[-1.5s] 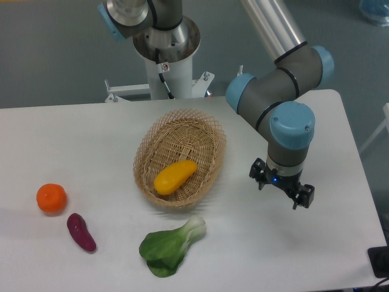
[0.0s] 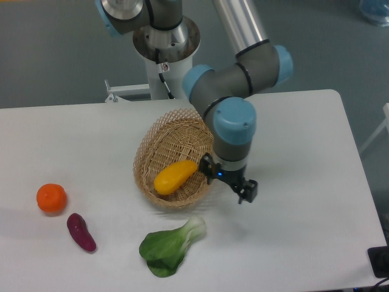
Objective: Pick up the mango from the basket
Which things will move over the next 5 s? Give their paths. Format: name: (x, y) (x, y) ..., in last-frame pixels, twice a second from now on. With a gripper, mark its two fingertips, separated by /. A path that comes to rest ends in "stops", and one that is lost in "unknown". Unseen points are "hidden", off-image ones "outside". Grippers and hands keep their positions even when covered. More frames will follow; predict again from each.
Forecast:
yellow mango: (174, 177) (174, 177) (174, 177) (174, 177) (175, 177) (176, 177) (180, 175) (194, 181) (221, 182) (245, 183) (259, 186)
gripper: (238, 200)/(210, 182) (208, 193)/(182, 174) (194, 192)/(169, 173) (186, 189)/(162, 169) (181, 191)/(158, 172) (178, 187)/(165, 177) (180, 185)/(167, 175) (195, 192)/(180, 183) (226, 192)/(210, 183) (249, 193)/(232, 185) (267, 199)/(249, 190)

